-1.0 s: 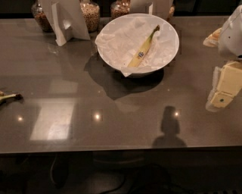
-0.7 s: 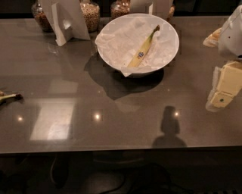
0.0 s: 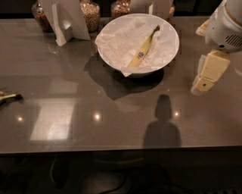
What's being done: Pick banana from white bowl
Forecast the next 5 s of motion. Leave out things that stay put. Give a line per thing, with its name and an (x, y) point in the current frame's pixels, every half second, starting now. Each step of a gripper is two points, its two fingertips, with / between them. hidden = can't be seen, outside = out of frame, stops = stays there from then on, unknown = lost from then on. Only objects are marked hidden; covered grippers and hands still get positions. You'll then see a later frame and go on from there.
robot gripper with cream fingers: (197, 33)/(195, 93) (192, 20)/(183, 78) (184, 10)/(170, 66) (182, 9)/(168, 65) (174, 5)/(161, 59) (164, 11)/(154, 47) (158, 17)/(152, 36) (158, 17)/(151, 37) (159, 18)/(152, 36) (158, 24)/(154, 33) (157, 26)/(155, 32)

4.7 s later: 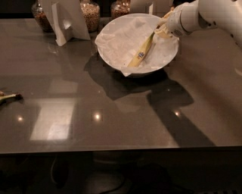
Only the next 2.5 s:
yellow banana with sticker: (142, 52) (142, 52) (143, 51) (144, 48) (144, 46) (148, 43)
robot gripper with cream fingers: (158, 25)/(155, 32) (157, 26)/(155, 32) (156, 23)/(154, 29) (155, 17)/(153, 25) (154, 12)/(152, 20) (156, 5)/(154, 13)

